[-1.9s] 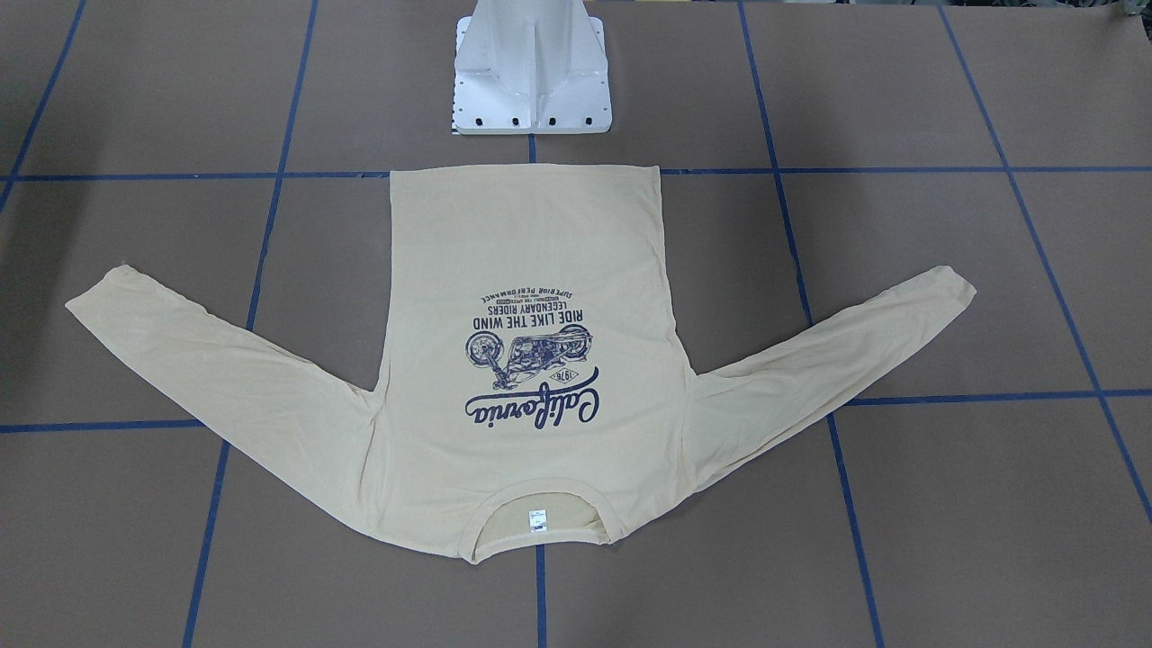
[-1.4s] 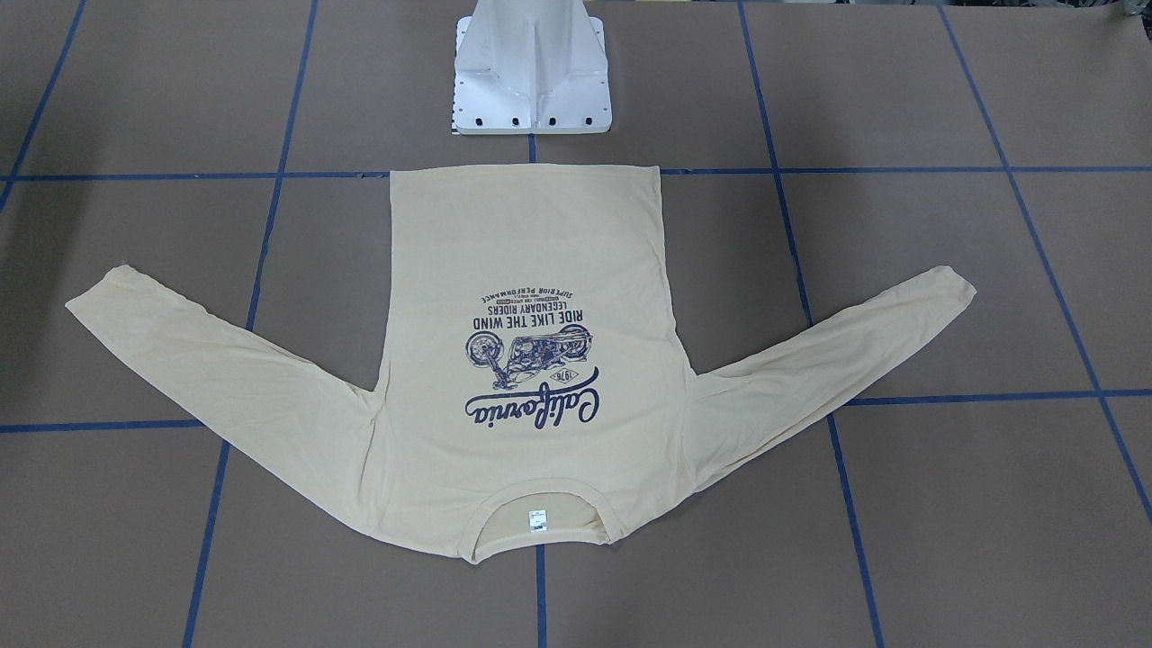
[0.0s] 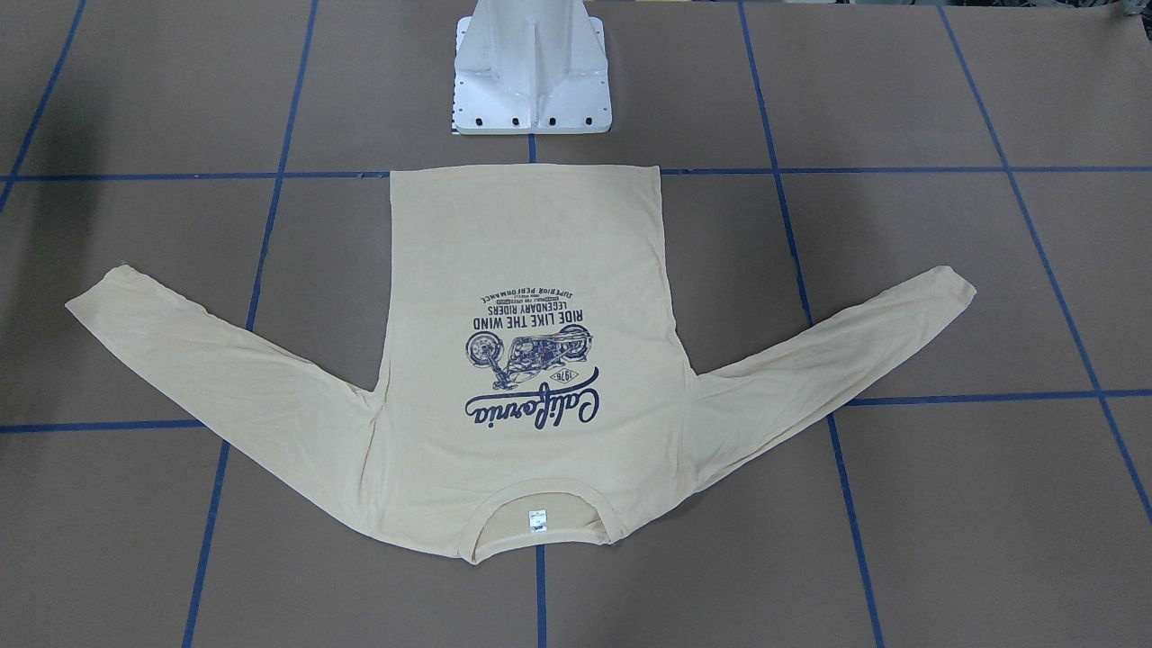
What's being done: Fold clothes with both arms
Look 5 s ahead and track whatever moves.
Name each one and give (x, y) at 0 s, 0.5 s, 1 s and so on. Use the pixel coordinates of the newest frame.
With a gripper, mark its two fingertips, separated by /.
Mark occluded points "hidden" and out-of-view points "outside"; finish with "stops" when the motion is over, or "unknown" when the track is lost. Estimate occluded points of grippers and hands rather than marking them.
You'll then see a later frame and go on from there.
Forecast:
cream long-sleeve shirt: (515, 373) (515, 373) (515, 373) (515, 373) (515, 373) (515, 373) (521, 374) (534, 377) (547, 379) (561, 376) (563, 374)
robot's right gripper: outside (57, 275)/outside (87, 308)/(54, 309) (86, 314)/(58, 313) (85, 313)/(65, 313) (86, 305)/(86, 305) (137, 333)/(136, 333) (277, 408)/(276, 408) (476, 385)/(475, 384) (665, 366)/(665, 366) (746, 381)/(712, 372)

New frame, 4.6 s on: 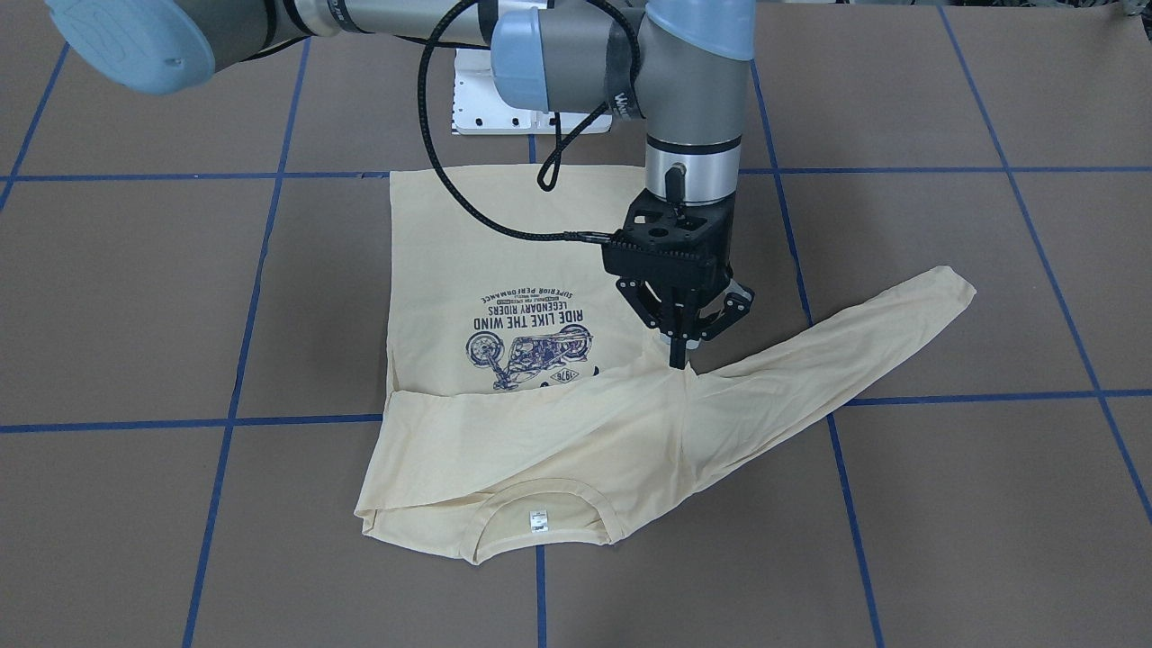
robot's left gripper: outside outside outside (1145, 248)/(1066, 209) (1052, 246)/(984, 217) (1036, 261)/(970, 237) (1015, 280)/(955, 257) (981, 279)/(933, 257) (964, 288)/(925, 270) (952, 285)/(935, 277) (937, 278)/(937, 278)
robot's right gripper: (681, 367)/(680, 367) (760, 383)/(716, 371) (707, 412)/(620, 381) (461, 432)/(374, 409) (144, 391)/(49, 391) outside outside stops

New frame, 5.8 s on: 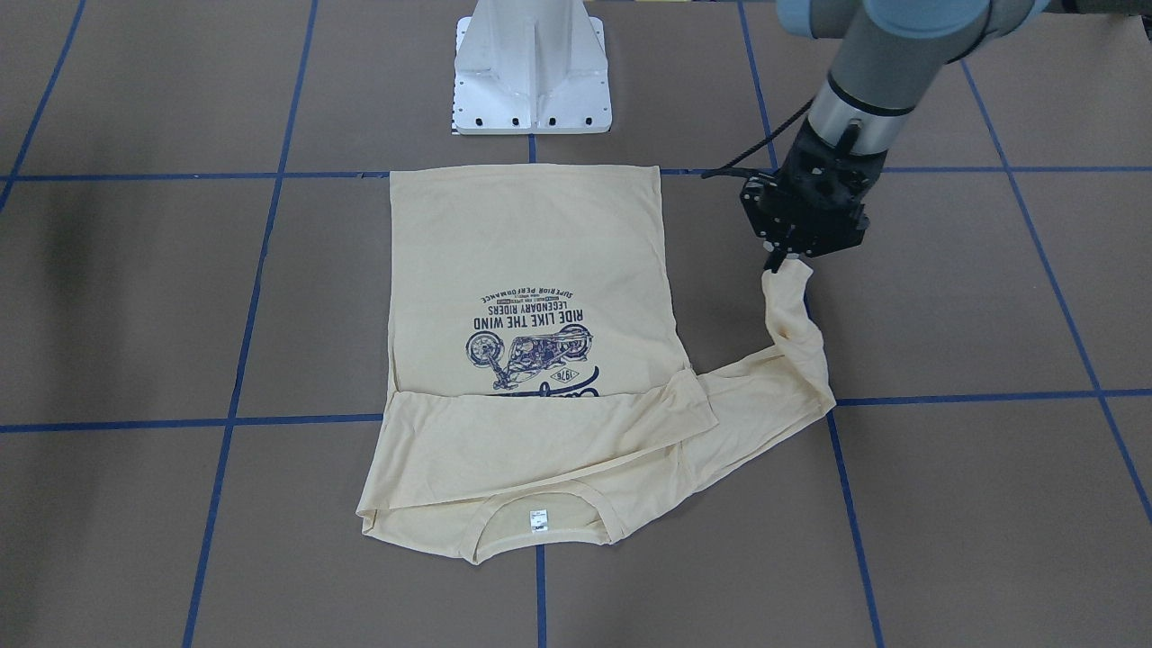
robot's left gripper: (780, 269)/(779, 268) (647, 300)/(646, 300) (490, 330)/(490, 330) (389, 338)/(383, 338) (433, 331)/(370, 322) (584, 282)/(517, 266) (679, 223)/(617, 206) (691, 189)/(635, 177) (679, 161)/(628, 154) (659, 159)/(636, 156) (660, 163)/(639, 160)
robot's right gripper: outside outside outside outside outside (105, 270)/(39, 272) (254, 213)/(194, 209) (340, 171)/(282, 162) (371, 161)/(314, 153) (388, 169)/(332, 162) (389, 170)/(333, 162)

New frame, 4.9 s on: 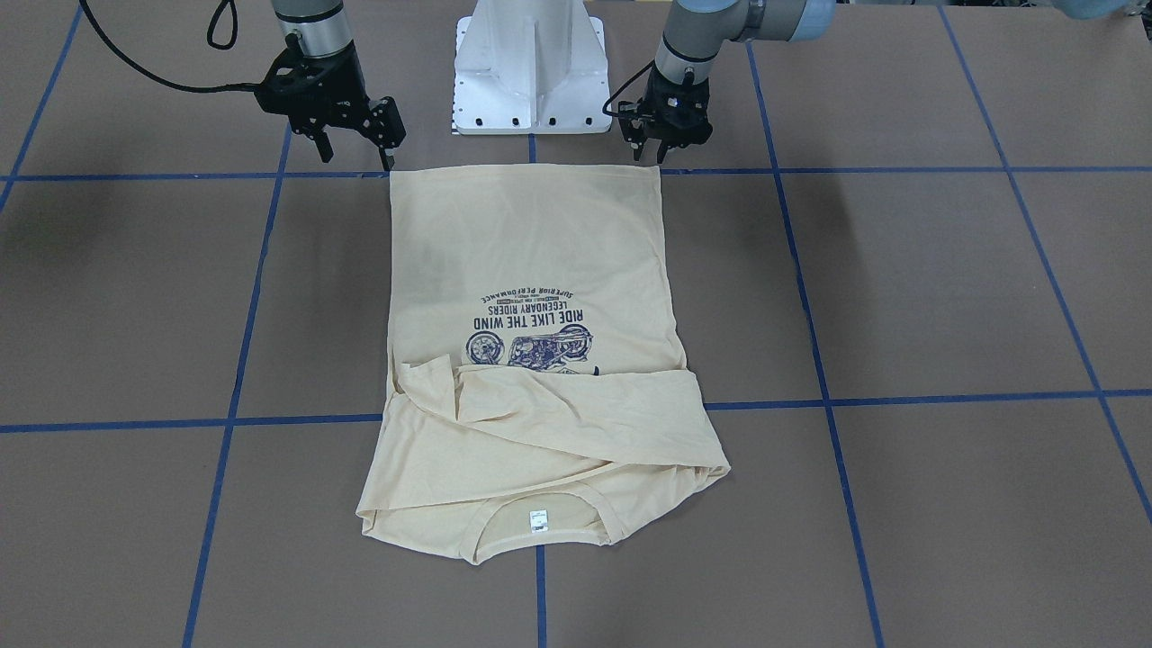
robot's right gripper: (389, 170)/(332, 162) (389, 170)/(333, 162) (389, 170)/(333, 162) (389, 170)/(333, 162) (389, 170)/(333, 162) (396, 171)/(342, 163) (400, 177)/(365, 172) (401, 175)/(374, 172) (407, 175)/(383, 172) (405, 177)/(384, 175) (402, 176)/(394, 175)

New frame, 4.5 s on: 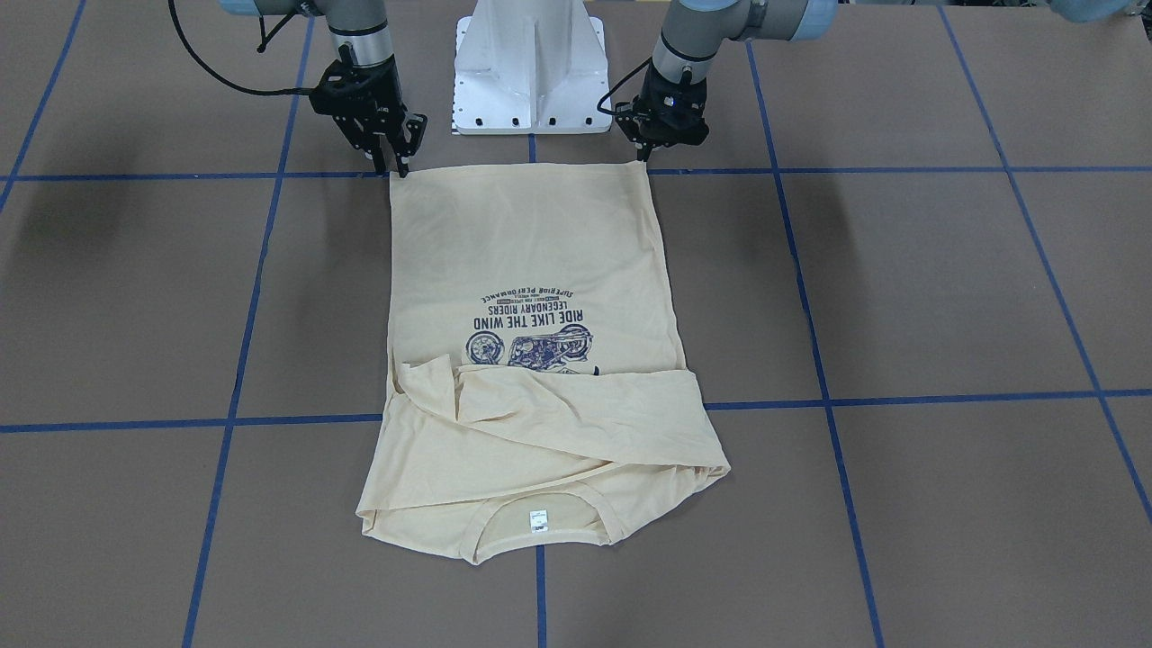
cream long-sleeve shirt: (535, 374) (534, 372) (533, 369) (530, 344) (519, 262) (514, 232) (518, 282) (521, 310) stops
robot's left gripper: (643, 160)/(643, 159) (643, 159)/(643, 159) (642, 158)/(642, 158) (636, 110)/(635, 110) (656, 1)/(655, 1) (650, 102)/(650, 102) (666, 220)/(666, 220) (676, 293)/(675, 293) (696, 337)/(664, 335) (697, 265)/(635, 252) (661, 229)/(620, 220)
robot's right gripper: (405, 177)/(384, 175) (402, 176)/(394, 175) (402, 172)/(401, 172) (382, 113)/(382, 113) outside (377, 115)/(377, 115) (352, 256)/(352, 256) (340, 341)/(340, 341) (352, 416)/(325, 407) (328, 423)/(262, 407) (322, 424)/(255, 409)

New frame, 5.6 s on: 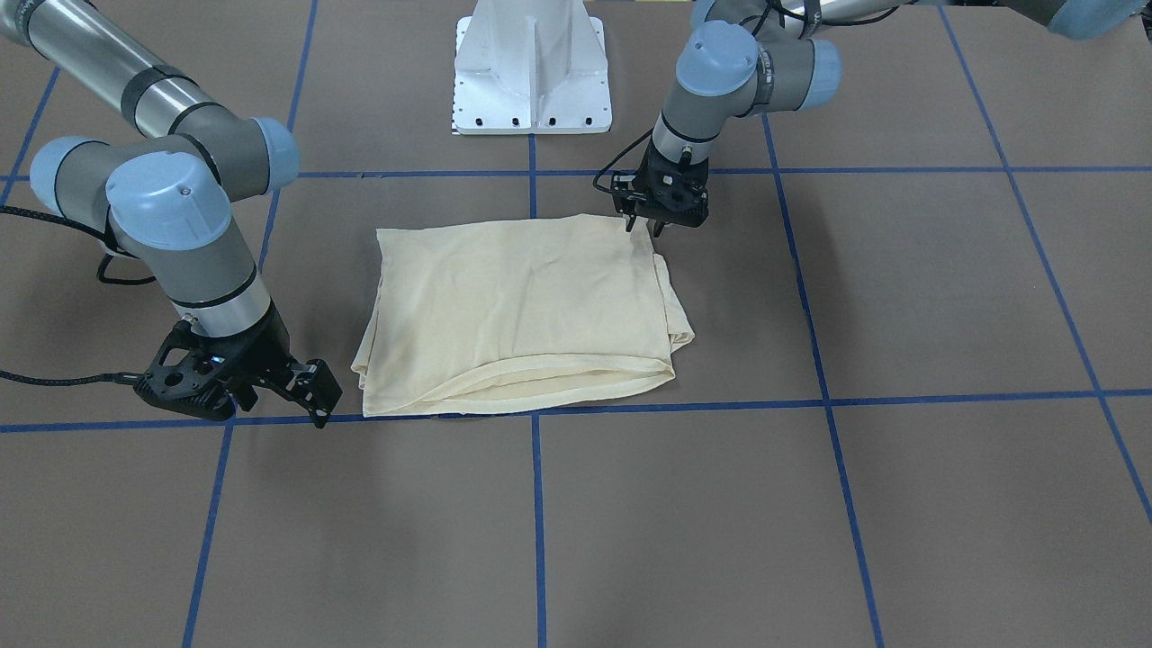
cream long-sleeve shirt: (522, 319) (533, 320) (545, 321) (565, 335) (599, 379) (607, 412) stops
robot's left gripper: (656, 235)/(631, 230) (644, 229)/(636, 228) (652, 240)/(651, 240) (738, 331)/(737, 330) (728, 474)/(727, 474) (707, 506)/(688, 502) (770, 445)/(705, 422) (779, 429)/(710, 402) stops
robot's right gripper: (322, 424)/(255, 409) (323, 423)/(256, 408) (324, 423)/(257, 408) (326, 423)/(260, 407) (331, 423)/(264, 407) (349, 419)/(282, 405) (476, 400)/(407, 386) (555, 412)/(486, 403) (551, 395)/(488, 396) (524, 398)/(464, 404) (444, 421)/(378, 431)

